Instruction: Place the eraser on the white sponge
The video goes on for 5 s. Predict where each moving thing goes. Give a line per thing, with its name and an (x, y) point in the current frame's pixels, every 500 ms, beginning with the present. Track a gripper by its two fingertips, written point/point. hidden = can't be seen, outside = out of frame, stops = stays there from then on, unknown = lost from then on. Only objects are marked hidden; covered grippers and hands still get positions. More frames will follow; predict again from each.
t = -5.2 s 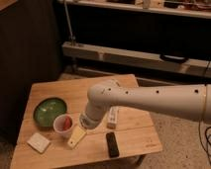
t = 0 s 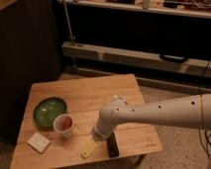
robot's right gripper: (83, 155)/(98, 130) (83, 155)/(98, 130) (83, 154)/(98, 130) (94, 144)/(116, 124) (99, 145)/(120, 126) (99, 144)/(121, 125) (99, 143)/(120, 126) (99, 143)/(120, 126) (100, 143)/(121, 126) (100, 143)/(121, 127) (102, 142)/(119, 129)

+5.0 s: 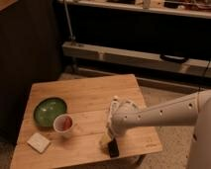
black eraser: (112, 145) (113, 144) (114, 143) (114, 142) (115, 141) (116, 140) (116, 139) (117, 138) (117, 137) (118, 136) (119, 135)
robot's right gripper: (102, 142)/(119, 129) (107, 138)/(114, 133) (109, 135)/(113, 133) (109, 134)/(113, 132) (109, 134)/(114, 131) (108, 135)/(116, 130) (110, 132)/(115, 130) (111, 129)/(115, 127) (109, 131)/(118, 127) (107, 132)/(122, 124) (111, 129)/(121, 124)

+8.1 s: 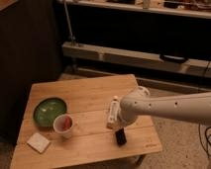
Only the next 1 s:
black eraser: (119, 133) (103, 141) (91, 147)
robot's right gripper: (118, 125)/(121, 123) (104, 129)/(105, 128) (84, 140)/(85, 138)

